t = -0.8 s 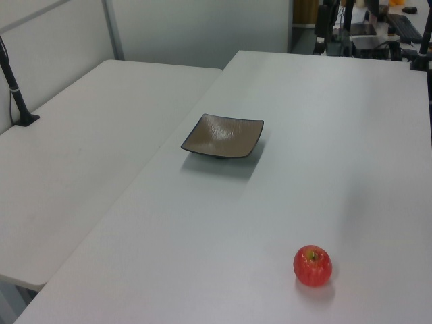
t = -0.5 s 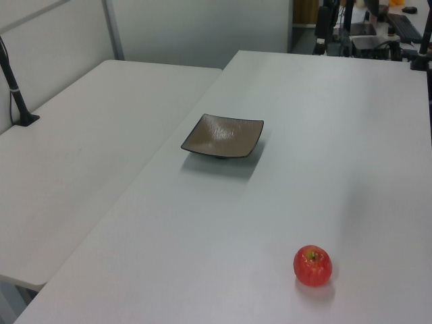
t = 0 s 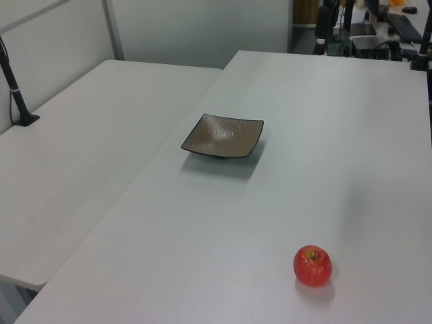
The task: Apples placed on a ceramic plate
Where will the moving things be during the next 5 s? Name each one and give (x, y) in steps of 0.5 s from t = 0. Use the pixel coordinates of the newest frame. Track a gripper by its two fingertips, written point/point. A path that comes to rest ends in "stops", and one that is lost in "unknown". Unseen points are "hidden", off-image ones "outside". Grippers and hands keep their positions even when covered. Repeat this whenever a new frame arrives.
red apple: (313, 266) (313, 266) (313, 266) (313, 266) (313, 266) (313, 266) (313, 266) (312, 264) (312, 263) (307, 247) (306, 180)
gripper: (327, 46)/(320, 56) (327, 48)/(321, 59) (327, 66)/(330, 80) (343, 109)/(359, 128) (331, 172)/(346, 197) (314, 215)/(327, 243) (310, 241)/(323, 271) (306, 247)/(318, 278) (307, 255)/(316, 280) (305, 251)/(313, 275) (304, 178)/(306, 198)

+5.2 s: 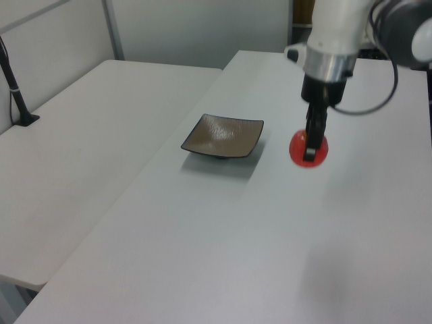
red apple: (308, 148) (306, 96) (289, 85) (256, 97) (235, 112) (228, 129) (227, 135) (221, 136) stops
gripper: (309, 145)/(308, 162) (309, 94)/(306, 107) (292, 83)/(289, 94) (255, 89)/(249, 99) (237, 113)/(231, 124) (231, 126)/(225, 138) (230, 132)/(224, 144) (231, 126)/(223, 143) (241, 94)/(232, 109) (306, 41)/(294, 51) (351, 32)/(338, 42)

